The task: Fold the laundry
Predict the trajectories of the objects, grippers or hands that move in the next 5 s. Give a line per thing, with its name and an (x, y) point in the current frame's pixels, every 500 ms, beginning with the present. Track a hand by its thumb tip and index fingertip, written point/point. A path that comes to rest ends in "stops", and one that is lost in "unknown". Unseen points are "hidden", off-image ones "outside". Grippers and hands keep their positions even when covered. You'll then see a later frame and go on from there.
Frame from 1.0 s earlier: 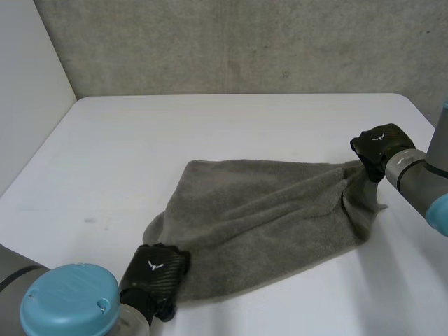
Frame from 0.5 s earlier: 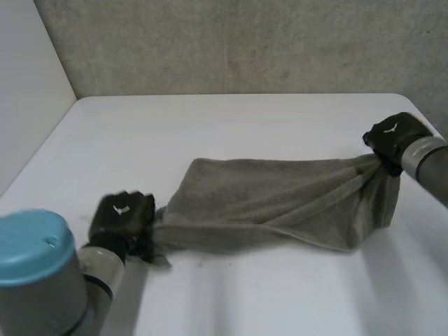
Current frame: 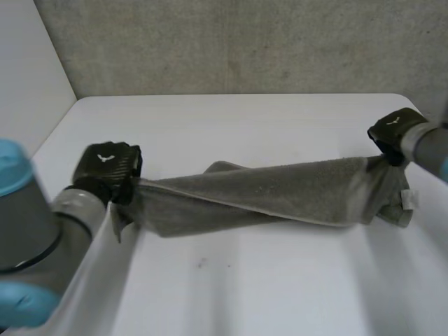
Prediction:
gray towel: (262, 197) (251, 194) (245, 194) (245, 197) (265, 171) (246, 49) (238, 155) (247, 186) (242, 183) (239, 179) (238, 180)
left hand: (131, 197)/(137, 178) (140, 189)/(147, 170) (132, 188)/(139, 170) (132, 195)/(139, 177) (131, 214)/(140, 195) outside (141, 169)/(149, 144) (141, 176)/(150, 156) (158, 156)/(163, 137) (151, 143)/(160, 105) (135, 154)/(143, 91)
right hand: (391, 160)/(374, 140) (367, 181)/(350, 126) (340, 200)/(329, 172) (355, 204)/(341, 182) (373, 222)/(354, 207) outside (336, 171)/(321, 148) (351, 178)/(338, 160) (332, 159)/(323, 142) (342, 134)/(333, 96) (367, 143)/(353, 83)

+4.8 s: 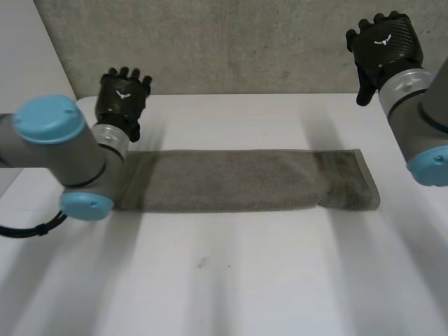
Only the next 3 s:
gray towel: (238, 180) (238, 180) (266, 185) (287, 188) (269, 189) (248, 191) (248, 191)
left hand: (135, 139)/(148, 78) (134, 178)/(136, 109) (129, 180)/(129, 112) (124, 181)/(123, 115) (125, 183)/(124, 117) (147, 196)/(150, 130) (174, 209)/(183, 143)
right hand: (361, 103)/(350, 36) (374, 203)/(358, 152) (410, 197)/(399, 160) (414, 176)/(405, 150) (282, 162)/(264, 131) (245, 217)/(227, 182) (321, 224)/(311, 188)

